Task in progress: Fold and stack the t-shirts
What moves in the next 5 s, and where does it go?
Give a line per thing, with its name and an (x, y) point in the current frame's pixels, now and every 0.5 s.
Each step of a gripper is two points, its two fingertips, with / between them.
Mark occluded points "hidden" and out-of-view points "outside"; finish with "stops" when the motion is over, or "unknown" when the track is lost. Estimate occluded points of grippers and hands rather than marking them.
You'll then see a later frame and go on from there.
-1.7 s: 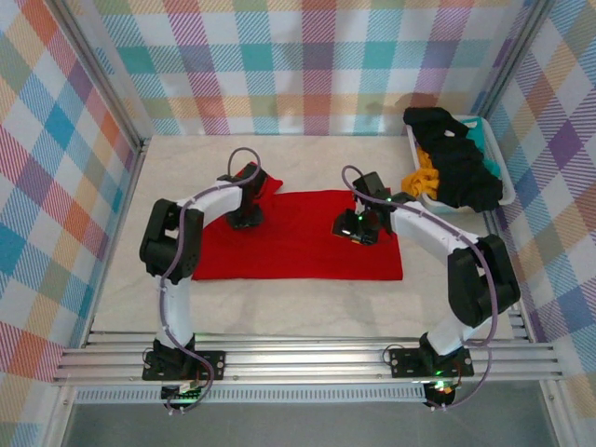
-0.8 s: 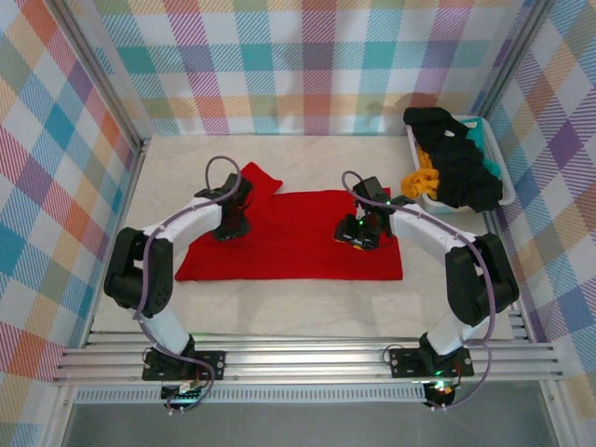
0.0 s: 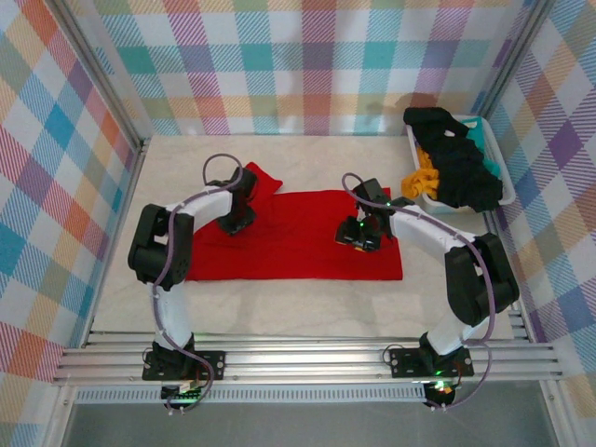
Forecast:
robot's left gripper: (234, 230)/(242, 226) (235, 232)/(239, 230) (234, 229)/(235, 229) (239, 217)/(239, 217) (248, 211)/(257, 208) (240, 159)/(255, 152) (242, 174)/(256, 168) (246, 168)/(260, 164) (249, 168)/(255, 166) (250, 162)/(250, 162) (246, 155)/(246, 155)
robot's right gripper: (340, 241)/(353, 246) (340, 241)/(353, 246) (340, 241)/(353, 246) (339, 241)/(353, 246) (340, 242)/(353, 247) (353, 197)/(365, 204) (359, 190)/(371, 197) (365, 191)/(378, 199) (366, 192)/(379, 200) (371, 191)/(384, 198) (373, 195)/(385, 202)

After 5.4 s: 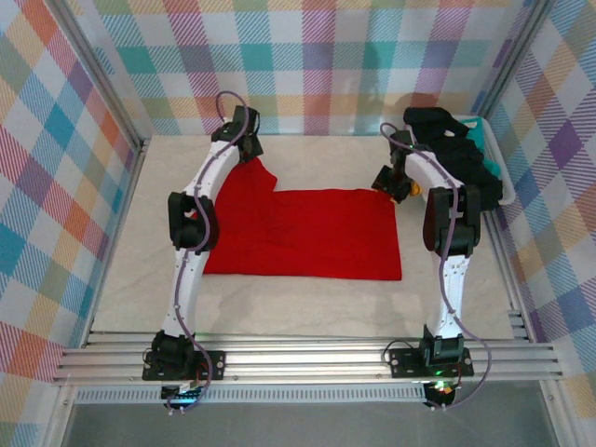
red t-shirt: (290, 229) (290, 229) (290, 228) (291, 233) (292, 242) (290, 246) stops
robot's left gripper: (245, 153)/(245, 153) (245, 154)/(245, 153) (236, 149)/(236, 149) (220, 179)/(220, 179) (205, 217)/(206, 217) (203, 238)/(203, 238) (196, 258)/(209, 249) (188, 225)/(197, 215) (196, 232)/(199, 228) (196, 214)/(202, 209) (242, 237)/(248, 232)
robot's right gripper: (380, 191)/(392, 198) (384, 190)/(390, 193) (388, 187)/(388, 187) (388, 199)/(388, 199) (391, 207)/(391, 207) (393, 219)/(393, 219) (389, 232)/(394, 234) (384, 216)/(390, 219) (383, 235)/(386, 236) (387, 222)/(399, 228) (384, 239)/(402, 248)

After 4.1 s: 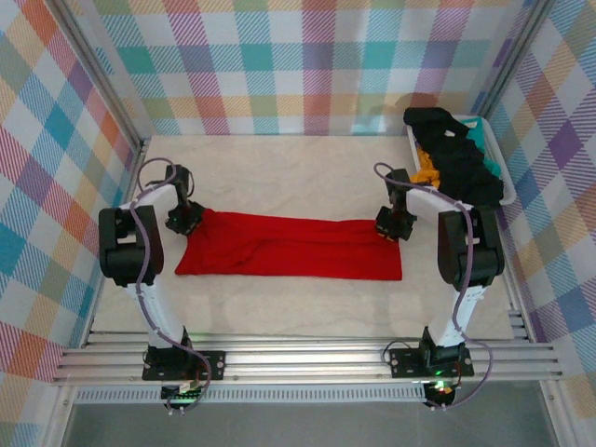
red t-shirt: (290, 247) (290, 247) (290, 247) (290, 246) (291, 242) (298, 235) (305, 228) stops
robot's left gripper: (192, 231)/(195, 228) (225, 219)/(231, 214) (257, 231)/(263, 227) (236, 241)/(241, 236) (211, 259)/(215, 254) (244, 195)/(247, 191) (277, 166)/(286, 159) (263, 208)/(268, 203) (277, 184)/(282, 180) (270, 191)/(274, 187) (252, 196)/(263, 187)
robot's right gripper: (384, 235)/(388, 237) (387, 225)/(402, 232) (385, 244)/(402, 253) (388, 248)/(402, 255) (375, 235)/(383, 237) (354, 279)/(362, 281) (317, 265)/(329, 269) (321, 210)/(328, 213) (315, 229)/(323, 233) (331, 221)/(339, 225) (332, 224)/(344, 229)

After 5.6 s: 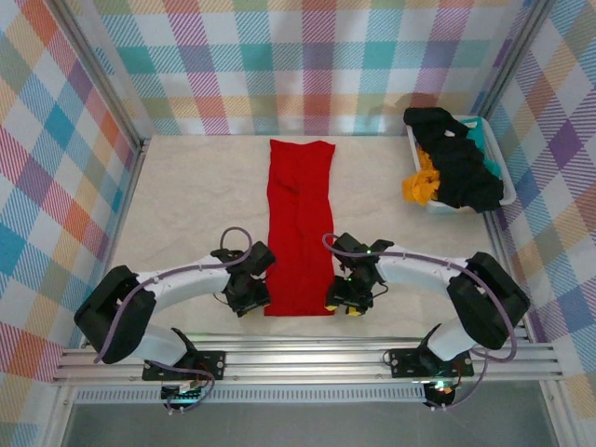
red t-shirt: (301, 229) (301, 229) (301, 229) (300, 228) (300, 227) (300, 219) (300, 200) (300, 193) (300, 191) (300, 191) (299, 184)
robot's left gripper: (250, 311)/(263, 306) (252, 312)/(260, 308) (254, 309)/(259, 306) (263, 311)/(274, 303) (268, 310)/(268, 310) (280, 279)/(280, 279) (278, 211)/(278, 211) (272, 202)/(277, 195) (262, 240)/(274, 226) (268, 252)/(276, 238) (276, 229)/(276, 229)
robot's right gripper: (330, 309)/(346, 313) (321, 305)/(334, 309) (326, 305)/(327, 305) (328, 304)/(328, 304) (328, 303)/(328, 303) (319, 283)/(319, 283) (320, 213)/(320, 213) (313, 195)/(323, 201) (327, 223)/(344, 234) (319, 236)/(331, 246) (318, 229)/(318, 229)

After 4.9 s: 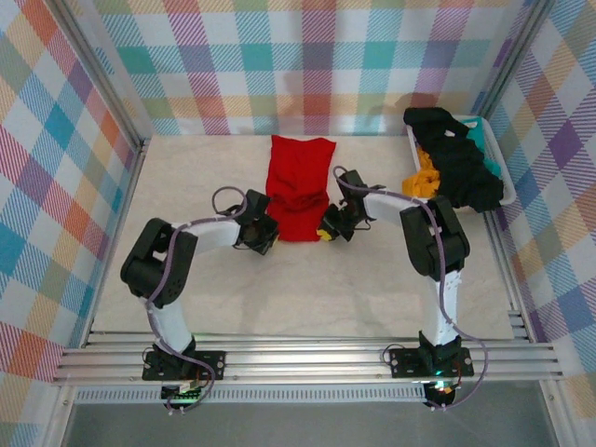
red t-shirt: (299, 188) (300, 169) (301, 203) (301, 230) (300, 235) (300, 236) (299, 237) (299, 237) (299, 235) (285, 222) (228, 194)
robot's left gripper: (275, 237)/(275, 237) (268, 177)/(268, 177) (269, 262)/(269, 262) (267, 271)/(267, 271) (262, 238)/(262, 238) (269, 214)/(269, 214) (260, 214)/(273, 200) (291, 255)/(302, 238) (298, 269)/(303, 250) (277, 243)/(277, 242) (203, 200)/(203, 199)
robot's right gripper: (320, 235)/(320, 236) (319, 188)/(319, 188) (325, 260)/(325, 260) (332, 276)/(332, 276) (334, 245)/(334, 245) (332, 225)/(332, 225) (323, 207)/(335, 222) (345, 206)/(360, 221) (348, 230)/(362, 244) stops

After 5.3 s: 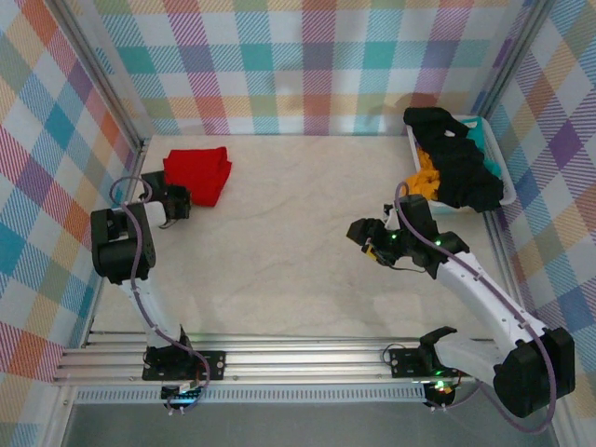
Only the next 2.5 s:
red t-shirt: (194, 177) (194, 165) stops
robot's left gripper: (189, 198)/(189, 196) (188, 184)/(188, 183) (158, 161)/(176, 134) (168, 240)/(199, 227) (183, 232)/(214, 226) (181, 223)/(212, 217)
robot's right gripper: (348, 236)/(362, 248) (347, 236)/(362, 249) (369, 208)/(401, 219) (393, 223)/(425, 225) (391, 224)/(421, 223) (396, 213)/(427, 214)

